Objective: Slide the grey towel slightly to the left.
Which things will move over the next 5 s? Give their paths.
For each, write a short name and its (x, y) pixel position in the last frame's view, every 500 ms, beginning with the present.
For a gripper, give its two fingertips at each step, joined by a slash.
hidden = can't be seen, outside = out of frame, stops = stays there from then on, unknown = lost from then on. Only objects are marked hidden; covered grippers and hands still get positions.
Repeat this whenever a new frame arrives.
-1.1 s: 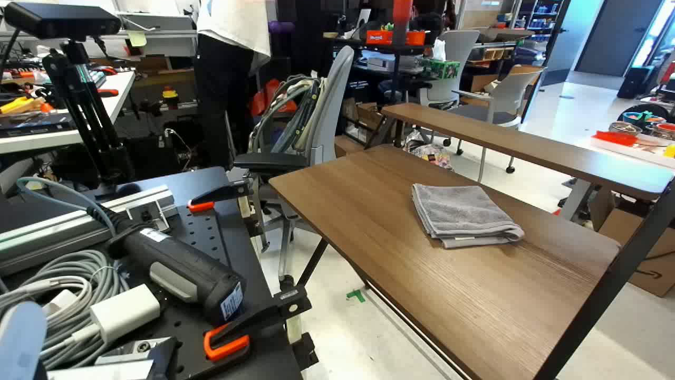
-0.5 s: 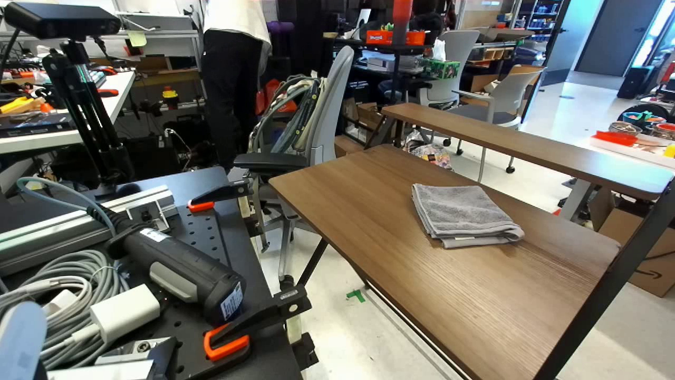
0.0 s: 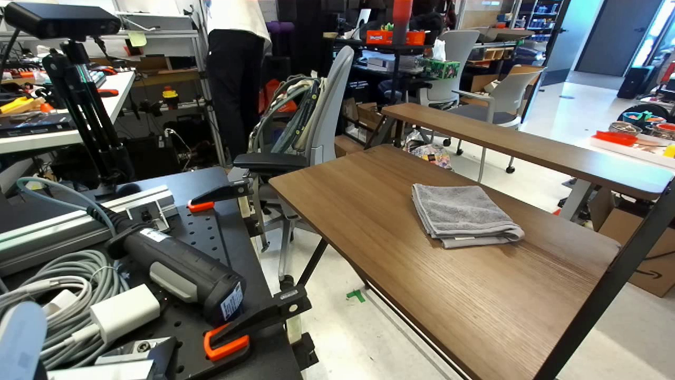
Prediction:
robot gripper: outside outside outside outside (384, 23)/(401, 43) (417, 86)/(439, 109) (440, 147)/(459, 173) (443, 166)/(461, 192) (444, 172)/(462, 199) (443, 190)/(460, 218) (437, 195)/(455, 217)

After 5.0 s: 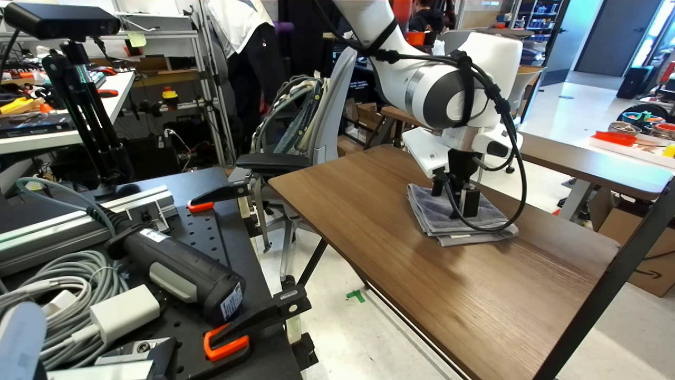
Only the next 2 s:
grey folded towel: (459, 213) (430, 203) (398, 198) (369, 200) (353, 207)
robot gripper: (437, 195)/(455, 217) (408, 187)/(425, 208) (377, 183)/(393, 202) (348, 185)/(365, 204) (333, 191)/(350, 210)

